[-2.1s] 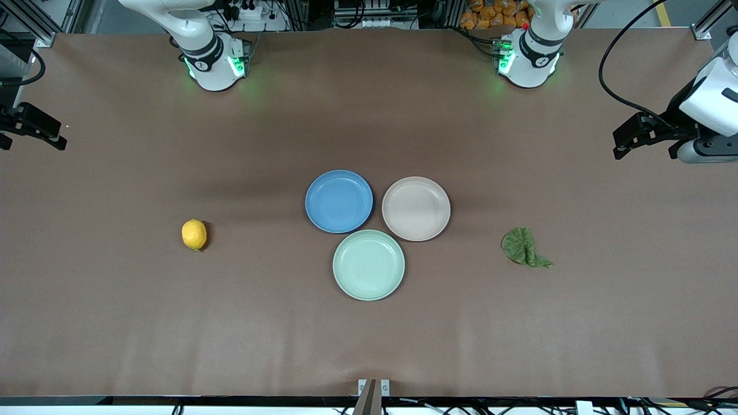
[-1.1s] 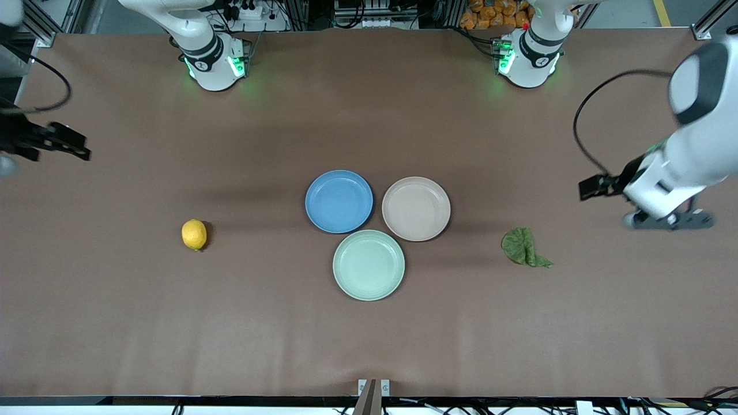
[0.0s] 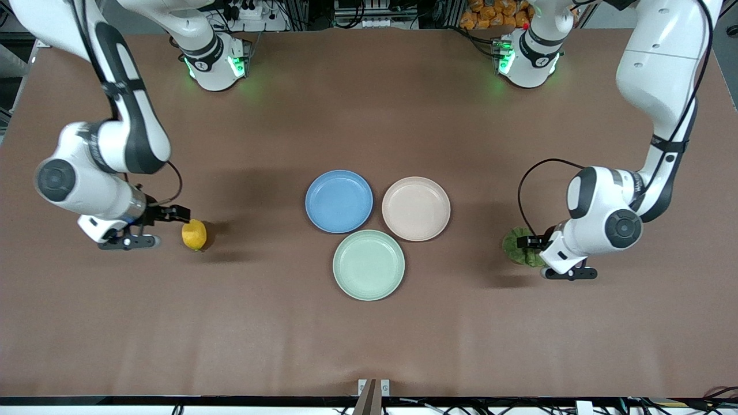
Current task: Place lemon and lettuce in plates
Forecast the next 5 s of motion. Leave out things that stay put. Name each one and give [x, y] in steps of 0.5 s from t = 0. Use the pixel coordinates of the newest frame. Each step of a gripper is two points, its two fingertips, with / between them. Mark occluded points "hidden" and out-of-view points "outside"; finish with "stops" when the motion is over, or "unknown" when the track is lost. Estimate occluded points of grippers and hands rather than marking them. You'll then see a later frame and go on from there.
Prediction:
yellow lemon: [194, 234] [194, 236] [197, 237] [200, 237] [222, 235] [271, 223] [317, 207] [330, 207] stops
green lettuce leaf: [524, 248] [523, 248] [517, 248] [511, 248] hidden hidden hidden hidden hidden hidden [431, 207]
robot's left gripper: [521, 245]/[551, 245] [518, 247]/[536, 247] [529, 251]/[529, 251] [515, 251]/[516, 251] [477, 231]/[478, 231] [450, 218]/[450, 218] [430, 207]/[430, 207] [425, 203]/[426, 203] [431, 207]/[432, 207] [424, 216]/[444, 205] [427, 225]/[458, 213]
robot's right gripper: [153, 222]/[186, 220] [174, 231]/[205, 229] [183, 235]/[211, 233] [192, 236]/[211, 234] [210, 234]/[229, 231] [264, 225]/[283, 223] [310, 206]/[328, 202] [325, 210]/[343, 207] [323, 211]/[347, 208] [314, 209]/[345, 206] [274, 227]/[307, 222]

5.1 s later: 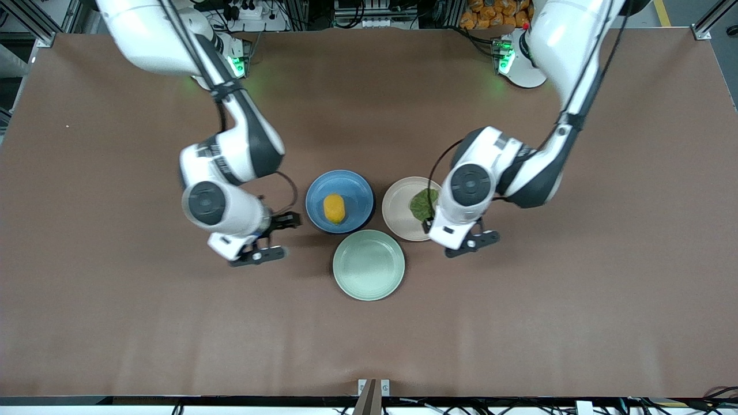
robot's left gripper: [435, 228]/[466, 217] [465, 236]/[498, 224] [520, 234]/[558, 227] [566, 212]/[609, 207] [600, 170]/[646, 163] [601, 150]/[648, 144] [602, 150]/[648, 146] [599, 146]/[648, 143] [607, 146]/[657, 143] stops
robot's right gripper: [261, 231]/[294, 224] [185, 238]/[218, 230] [120, 218]/[158, 213] [84, 195]/[125, 191] [59, 178]/[102, 174] [25, 149]/[72, 146] [27, 145]/[75, 141] stops

